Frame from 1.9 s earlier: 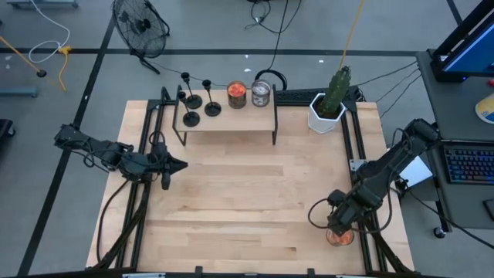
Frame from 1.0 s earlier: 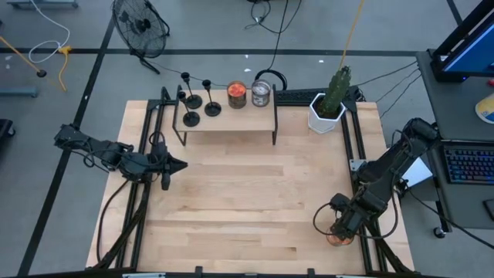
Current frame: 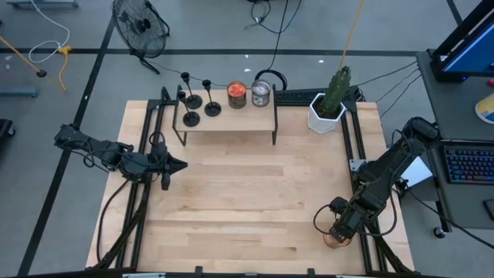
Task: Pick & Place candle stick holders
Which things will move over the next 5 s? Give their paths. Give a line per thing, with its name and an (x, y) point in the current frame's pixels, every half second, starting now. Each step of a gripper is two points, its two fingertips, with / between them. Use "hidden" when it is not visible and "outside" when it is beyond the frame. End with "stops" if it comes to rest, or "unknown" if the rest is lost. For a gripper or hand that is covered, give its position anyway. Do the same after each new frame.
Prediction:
orange candle in glass jar: (337, 236) (328, 234) (304, 214) (281, 192) (270, 163) (266, 137) (258, 120) (256, 115) (257, 111) (258, 110) (255, 113)
robot's left gripper: (188, 165)/(188, 166) (188, 165)/(188, 166) (188, 165)/(189, 166) (188, 172)/(188, 173) (183, 172)/(182, 174) stops
robot's right gripper: (345, 229)/(345, 229) (339, 229)/(339, 229) (315, 213)/(315, 213) (293, 190)/(293, 190) (281, 157)/(281, 157) (279, 132)/(279, 132) (267, 115)/(267, 115) (265, 104)/(265, 104) (266, 101)/(266, 101) (267, 103)/(267, 103) (264, 105)/(264, 105)

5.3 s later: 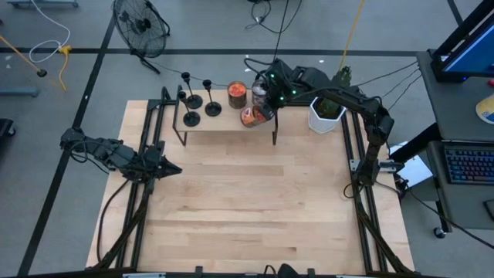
robot's right gripper: (264, 108)/(264, 108) (262, 107)/(262, 107) (260, 106)/(261, 106) (258, 105)/(259, 104) (256, 101)/(256, 101) (261, 104)/(261, 104) (265, 119)/(265, 119) (259, 115)/(259, 115) (263, 129)/(263, 129) (268, 128)/(268, 128) (271, 144)/(271, 144)

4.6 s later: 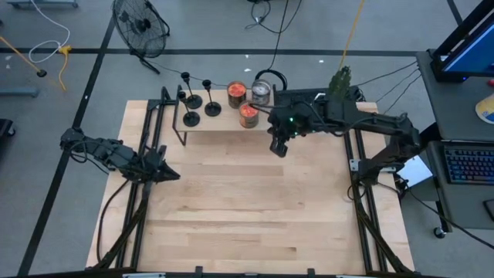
robot's left gripper: (181, 177)/(180, 178) (180, 179)/(179, 180) (174, 172)/(173, 173) (173, 167)/(172, 169) (182, 171)/(181, 172) (188, 174)/(188, 176) stops
robot's right gripper: (268, 131)/(268, 131) (275, 145)/(275, 145) (298, 142)/(298, 142) (304, 143)/(304, 143) (305, 147)/(305, 147) (306, 149)/(306, 149) (305, 151)/(305, 151) (307, 147)/(307, 147) (306, 147)/(306, 147) (308, 147)/(308, 147) (306, 161)/(306, 161)

